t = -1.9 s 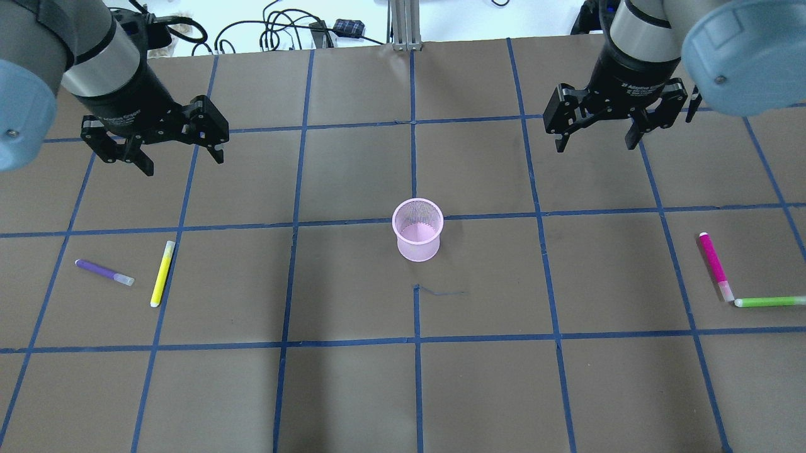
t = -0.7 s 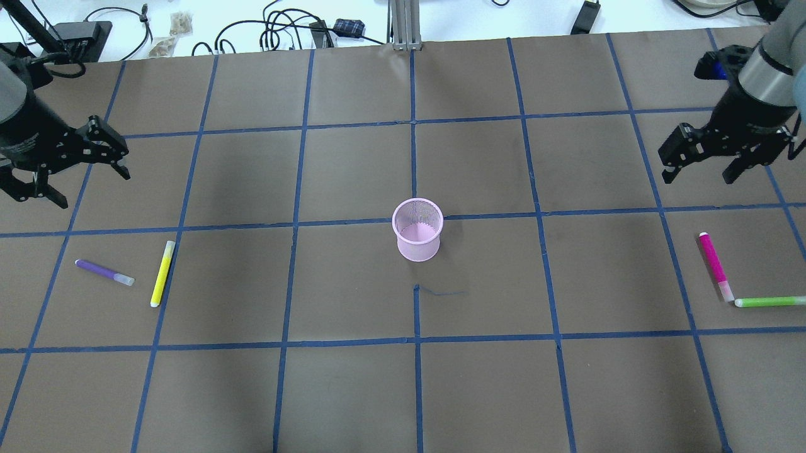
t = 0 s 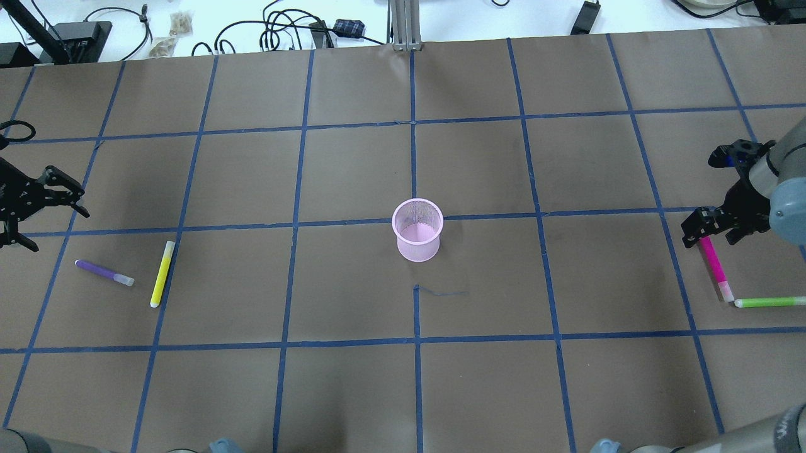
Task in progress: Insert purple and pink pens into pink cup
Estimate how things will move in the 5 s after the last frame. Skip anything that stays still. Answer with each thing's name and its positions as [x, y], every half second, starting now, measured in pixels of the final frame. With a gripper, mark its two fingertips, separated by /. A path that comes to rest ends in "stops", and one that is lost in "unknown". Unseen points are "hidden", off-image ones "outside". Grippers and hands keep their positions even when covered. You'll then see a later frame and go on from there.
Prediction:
pink pen: [715, 267] [715, 267] [714, 268] [717, 265] [673, 219] [574, 174] [478, 152] [430, 167] [427, 185] [426, 194] [424, 204]
robot's left gripper: [40, 247]/[87, 216] [43, 262]/[85, 231] [55, 271]/[88, 245] [69, 271]/[94, 248] [83, 264]/[88, 259] [82, 262]/[87, 257] [83, 251]/[83, 251] [85, 260]/[96, 251] [73, 269]/[105, 246] [80, 273]/[107, 253] [88, 273]/[107, 258]
robot's right gripper: [687, 241]/[730, 239] [684, 251]/[722, 248] [690, 251]/[715, 249] [704, 248]/[712, 247] [680, 204]/[688, 204] [560, 146]/[568, 145] [465, 126]/[474, 124] [424, 146]/[434, 145] [423, 166]/[432, 166] [422, 167]/[432, 167] [421, 174]/[431, 174]

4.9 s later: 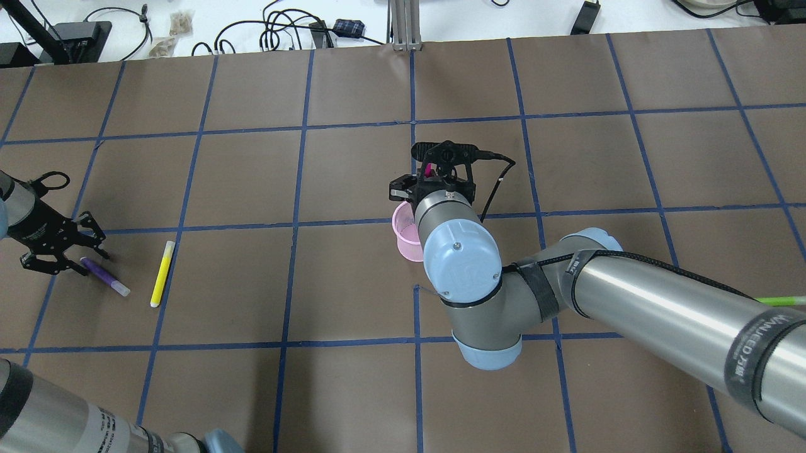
pink pen: [426, 200] [421, 214] [418, 223] [418, 223] [418, 223] [418, 223] [418, 223] [418, 223] [418, 223] hidden hidden
purple pen: [106, 276] [106, 262] [125, 226] [176, 152] [264, 120] [342, 129] [376, 163] [392, 187] [399, 199] hidden hidden
robot's left gripper: [87, 273]/[108, 257] [91, 265]/[102, 257] [96, 212]/[104, 207] [149, 133]/[158, 128] [245, 101]/[253, 95] [318, 110]/[325, 104] [356, 142]/[363, 135] [375, 170]/[382, 164] [379, 190]/[385, 184] [390, 200]/[397, 193] [381, 208]/[411, 177]
robot's right gripper: [422, 172]/[431, 173] [413, 171]/[435, 172] [405, 145]/[457, 142] [461, 96]/[519, 92] [532, 98]/[597, 90] [565, 137]/[633, 133] [563, 128]/[631, 125] stops

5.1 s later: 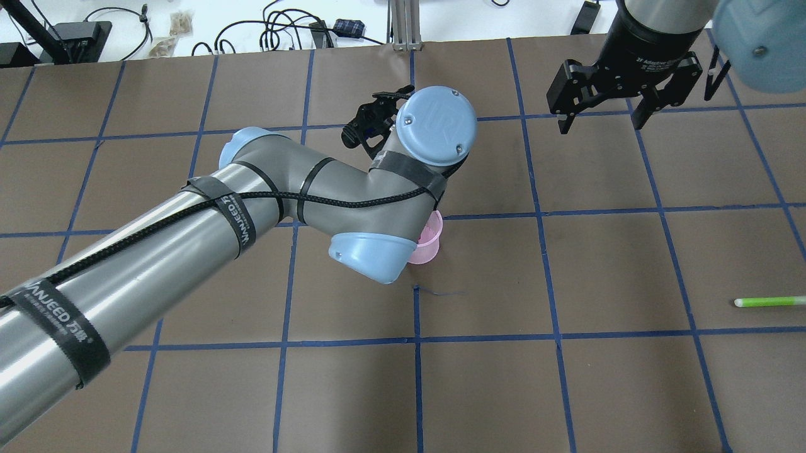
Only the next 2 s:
robot's left gripper: [374, 202]/[411, 168] [299, 158]/[350, 140] [232, 139]/[290, 132] [190, 162]/[251, 162] [165, 182]/[228, 183]

